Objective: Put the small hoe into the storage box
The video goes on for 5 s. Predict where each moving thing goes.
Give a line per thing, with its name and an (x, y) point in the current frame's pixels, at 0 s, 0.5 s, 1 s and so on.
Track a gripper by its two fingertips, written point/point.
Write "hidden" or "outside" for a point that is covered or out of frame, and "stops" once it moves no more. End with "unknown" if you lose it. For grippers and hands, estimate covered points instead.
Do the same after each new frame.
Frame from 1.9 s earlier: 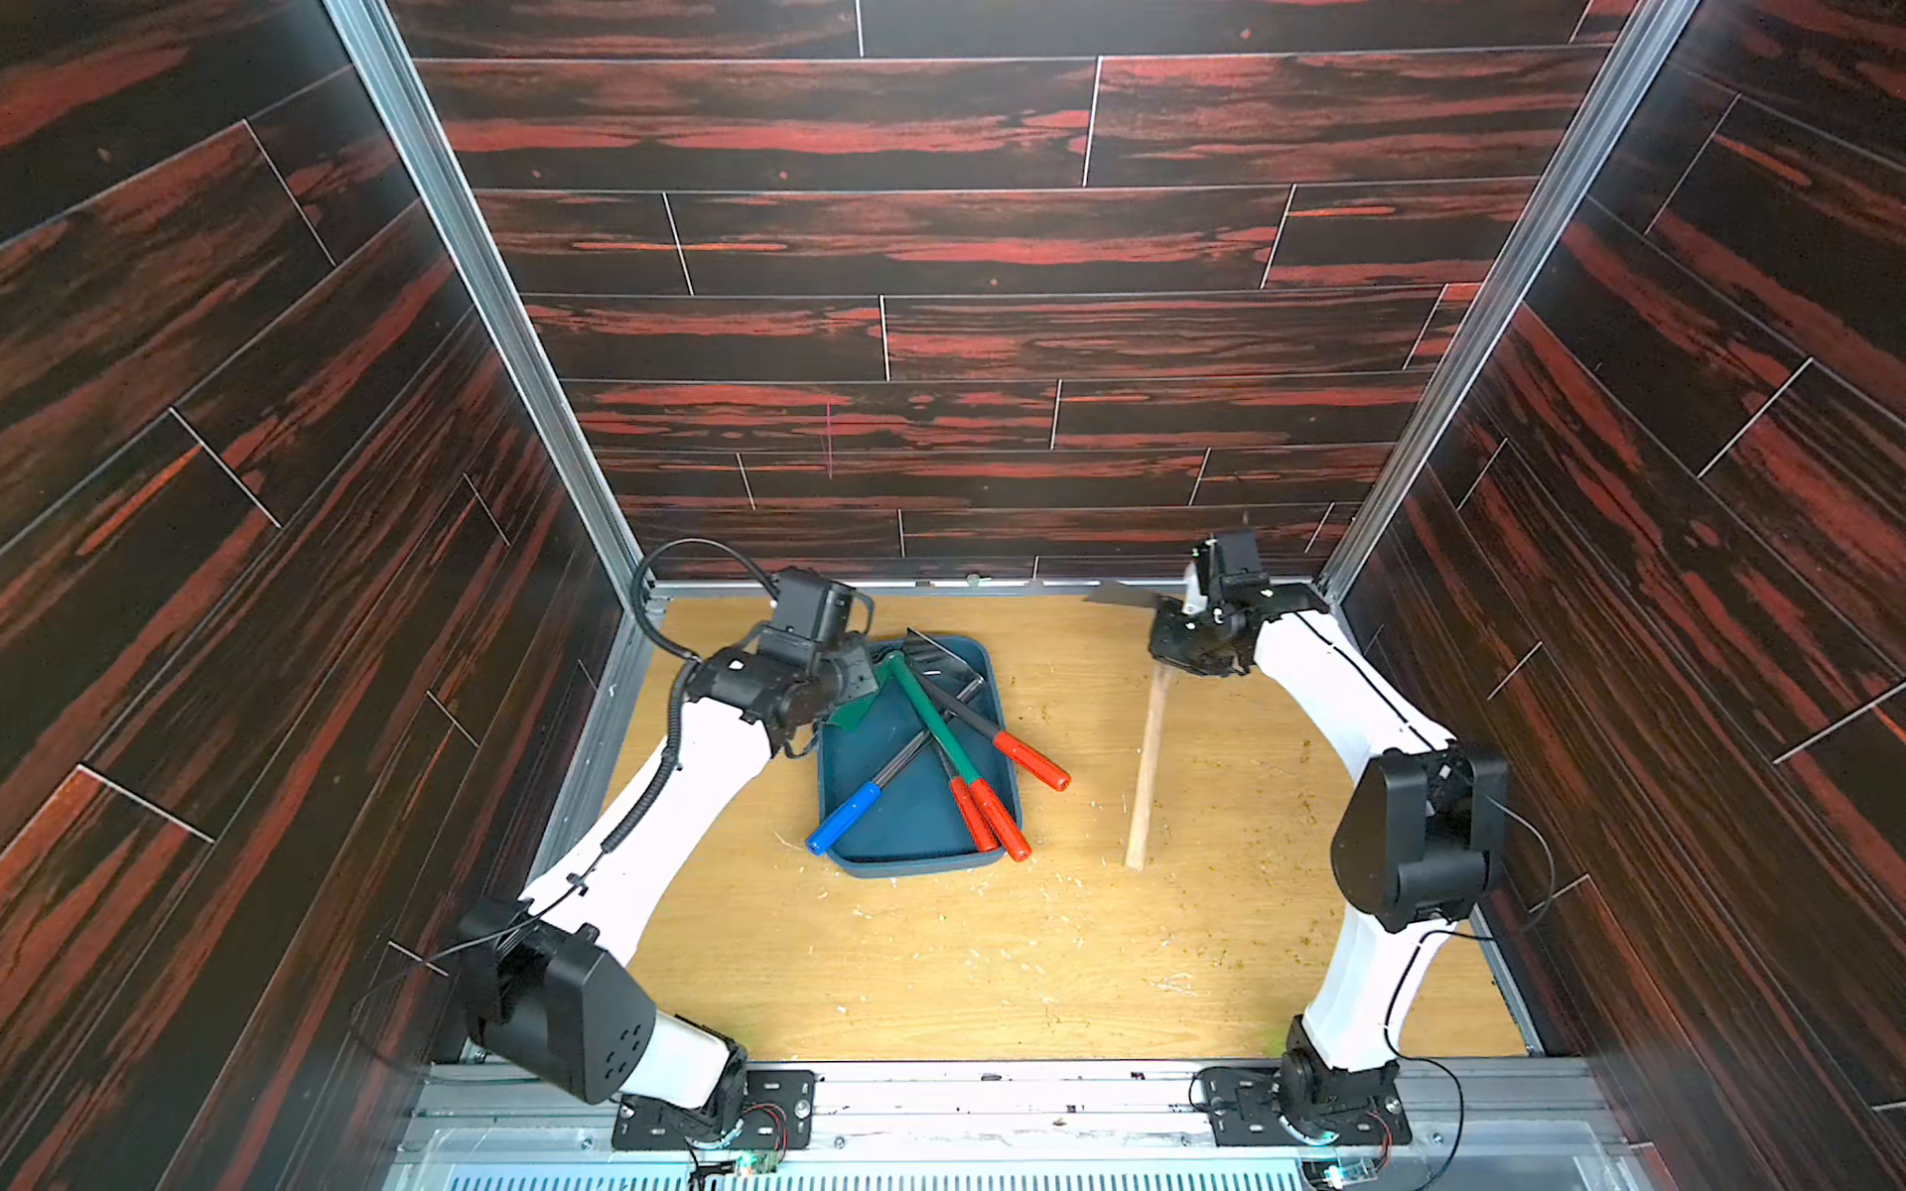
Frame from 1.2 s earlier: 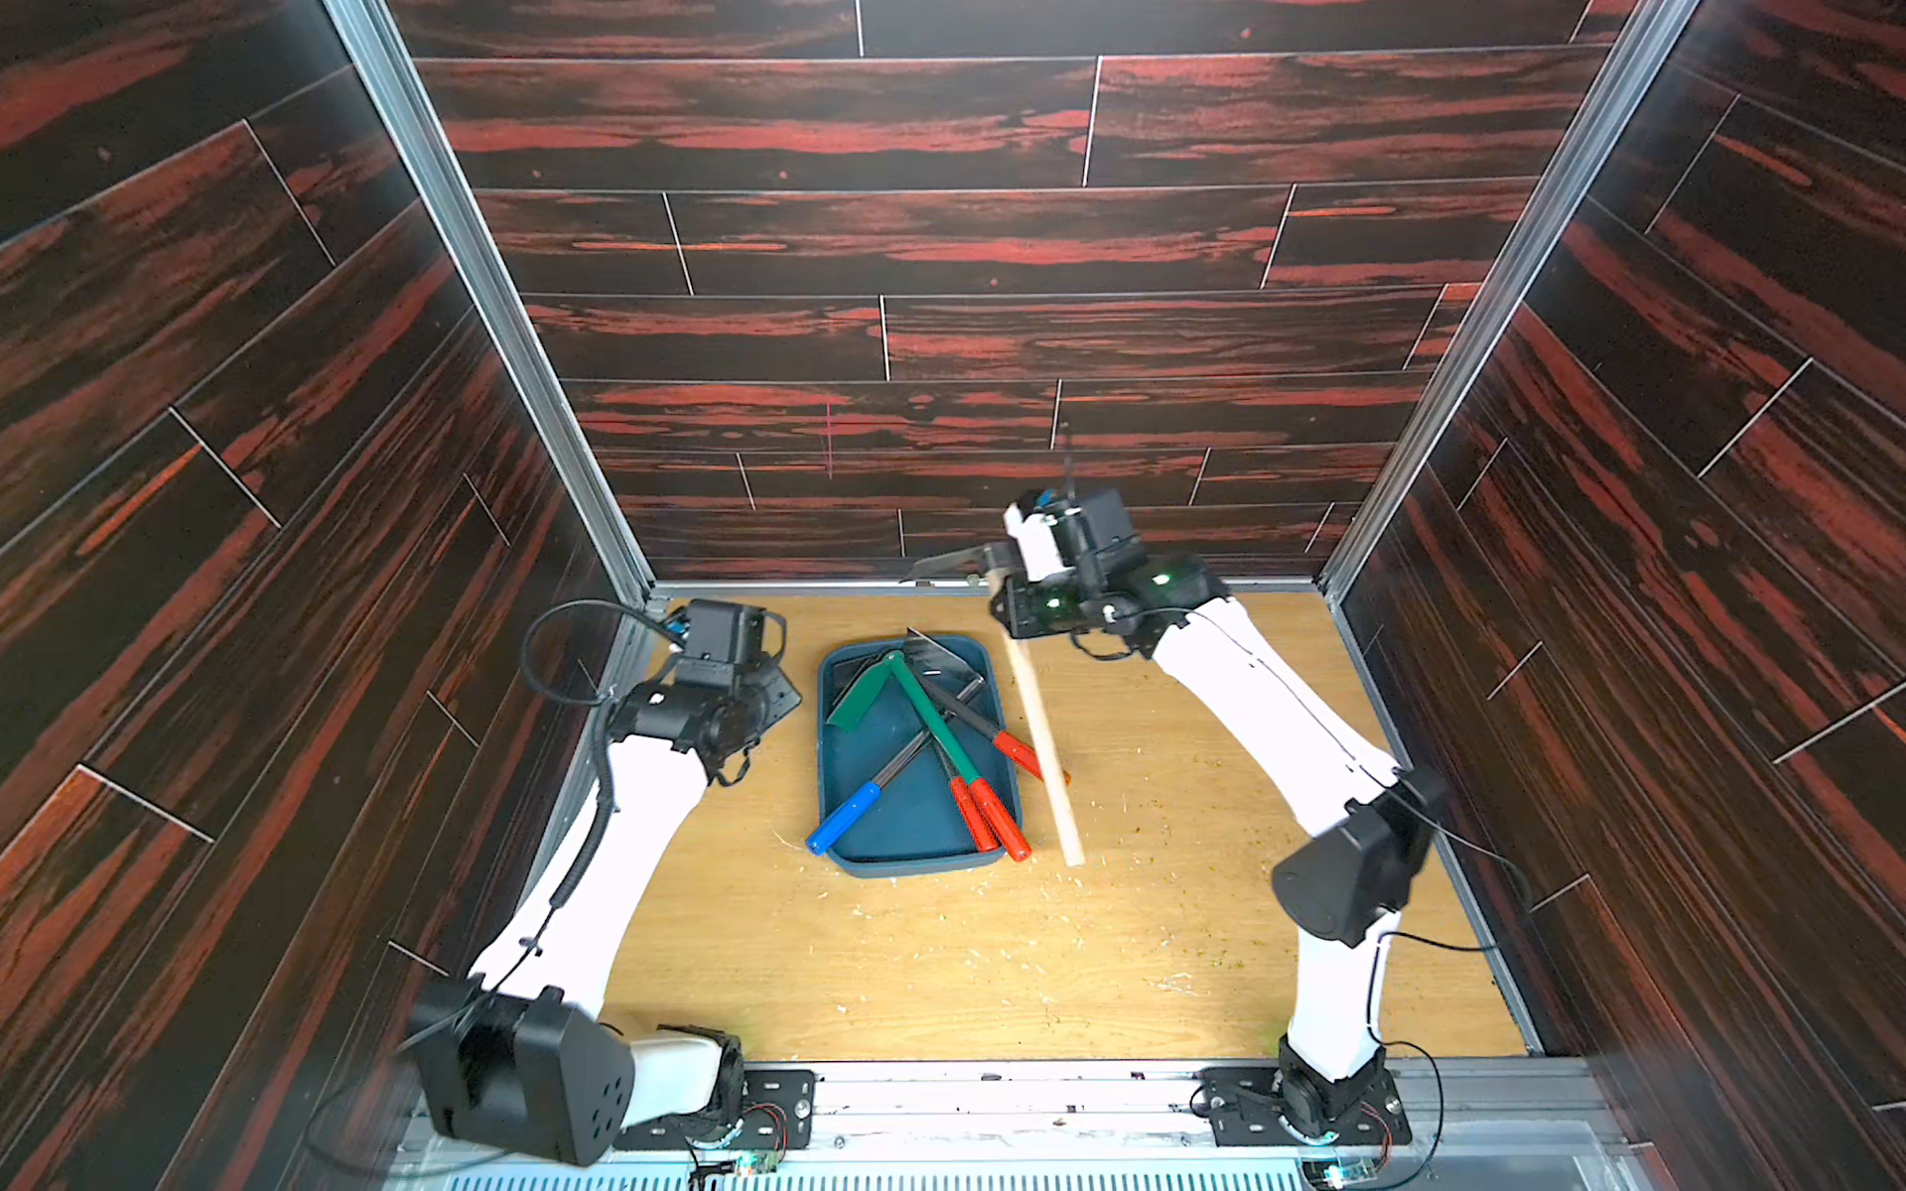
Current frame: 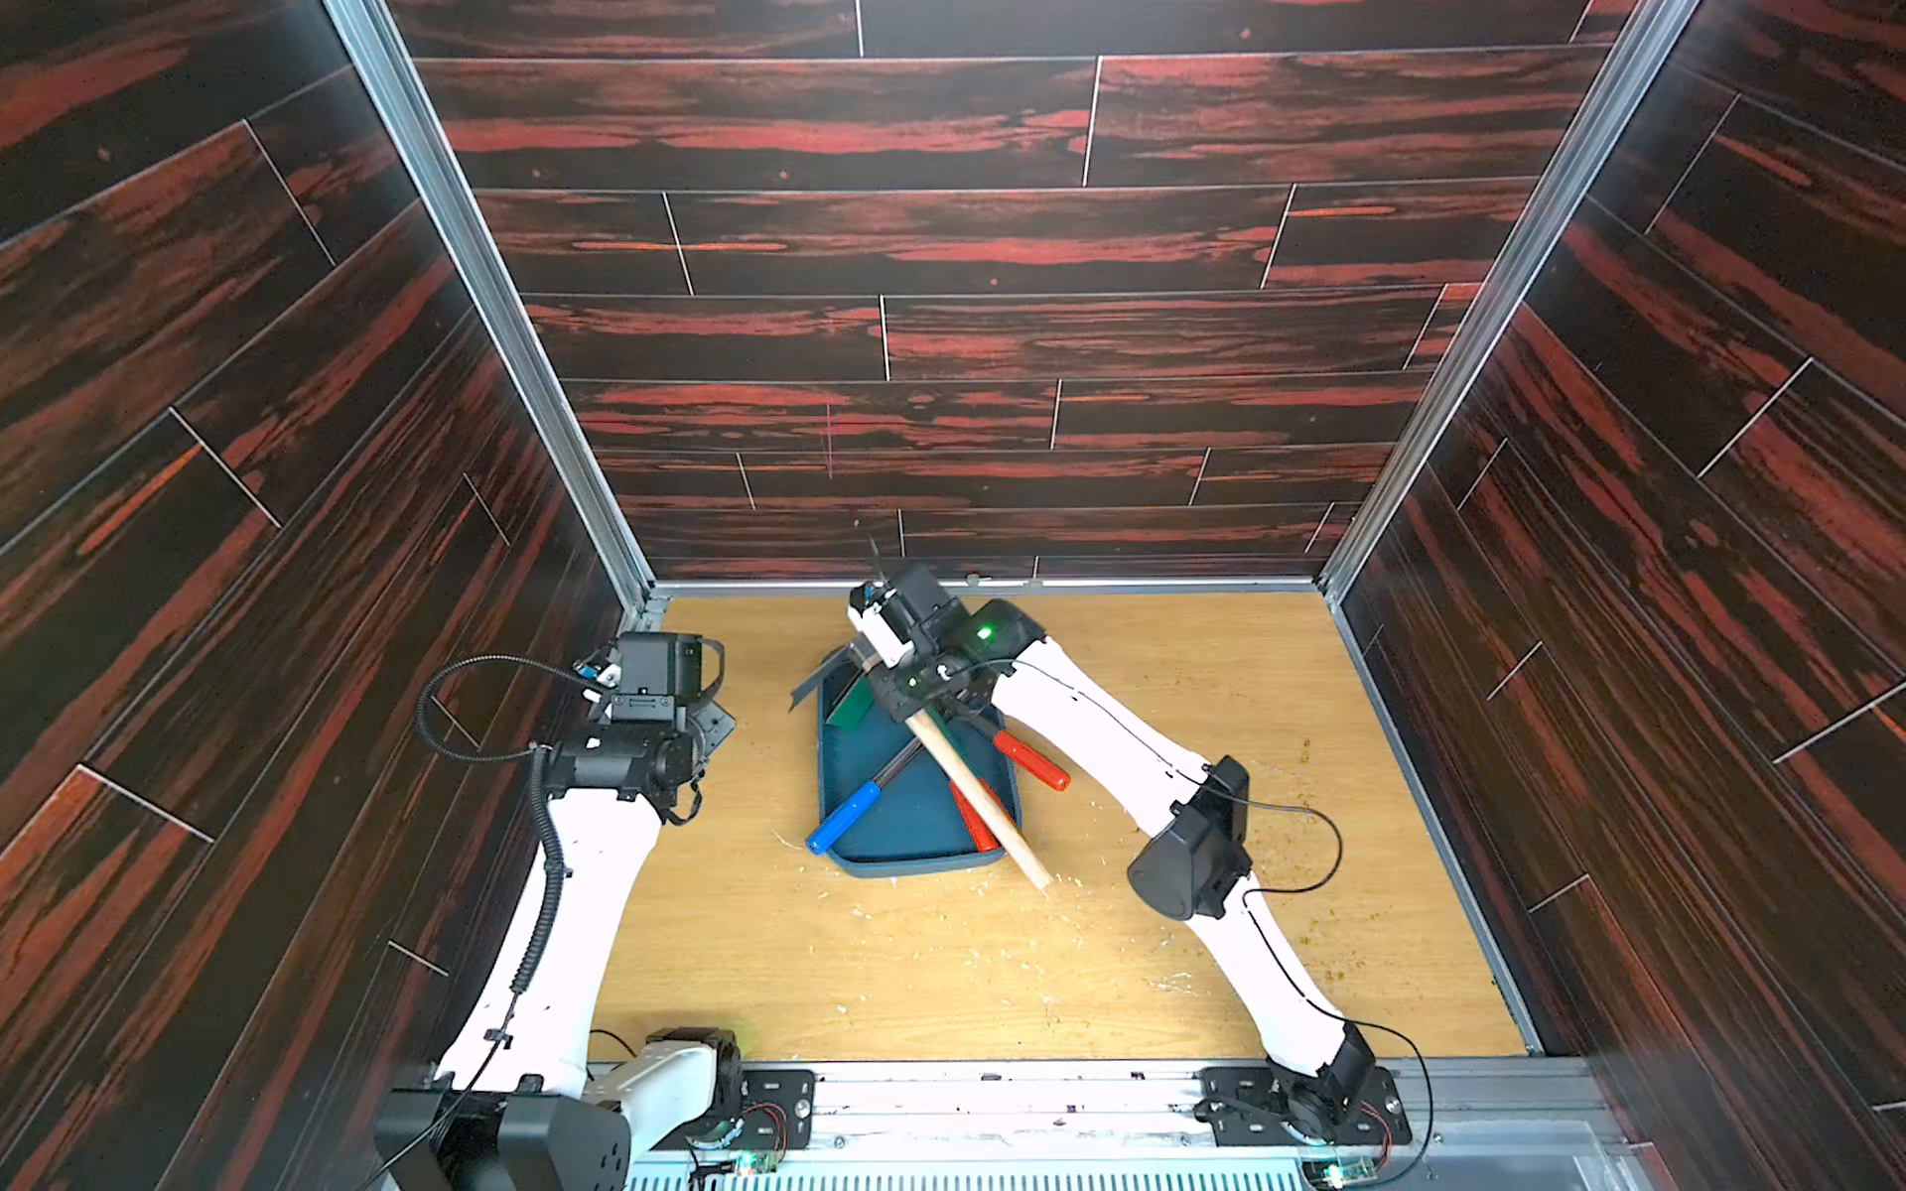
small hoe with wooden handle: (938, 753) (944, 759) (953, 770) (951, 774) (947, 768) (951, 730) (956, 750) (956, 750) (949, 781) (942, 803) (941, 804)
blue-handled garden tool: (887, 774) (887, 774) (887, 774) (887, 774) (889, 774) (907, 775) (956, 780) (956, 780) (966, 787) stops
robot's left gripper: (671, 748)/(700, 717) (671, 747)/(700, 717) (671, 747)/(700, 717) (678, 746)/(706, 716) (683, 745)/(712, 715) (685, 745)/(715, 715) (693, 741)/(722, 712) (694, 740)/(723, 712) (697, 740)/(726, 713) (720, 735)/(749, 710) (733, 724)/(769, 699)
robot's right gripper: (883, 691)/(897, 682) (890, 706)/(904, 696) (908, 721)/(922, 712) (904, 721)/(918, 711) (903, 719)/(921, 709) (906, 663)/(931, 653) (1064, 635)/(1075, 635) (1051, 721)/(1058, 721) (1014, 759)/(1021, 759) (1014, 786)/(1025, 785) (1026, 749)/(1047, 746)

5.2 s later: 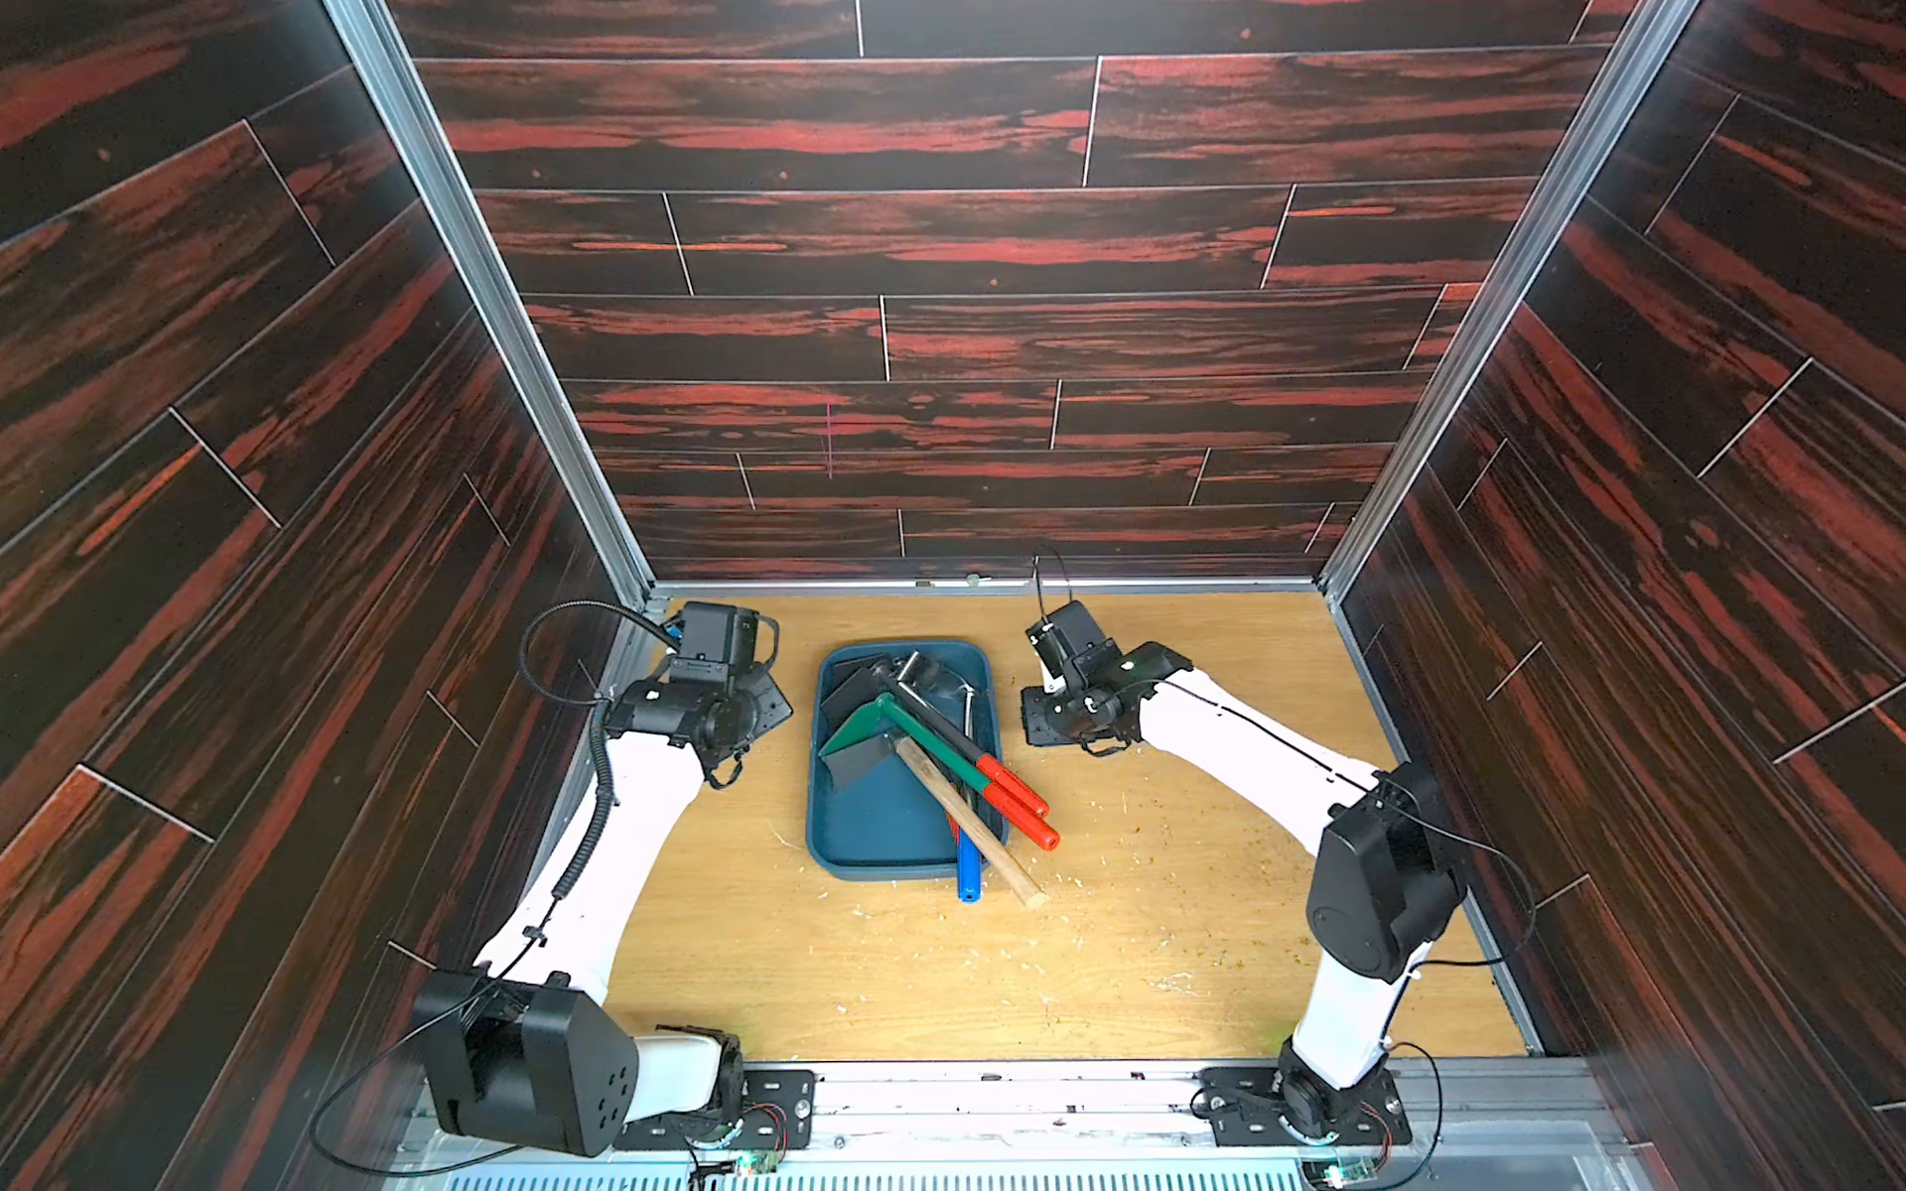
robot's left gripper: (733, 723)/(770, 699) (738, 715)/(775, 694) (704, 713)/(782, 684) (645, 727)/(725, 700) (625, 759)/(706, 732) (670, 768)/(743, 746) stops
robot's right gripper: (1031, 726)/(1051, 724) (1041, 736)/(1061, 734) (1175, 636)/(1255, 654) (1291, 674)/(1368, 705) (1279, 728)/(1353, 753) (1264, 735)/(1336, 754) (1249, 725)/(1319, 739) stops

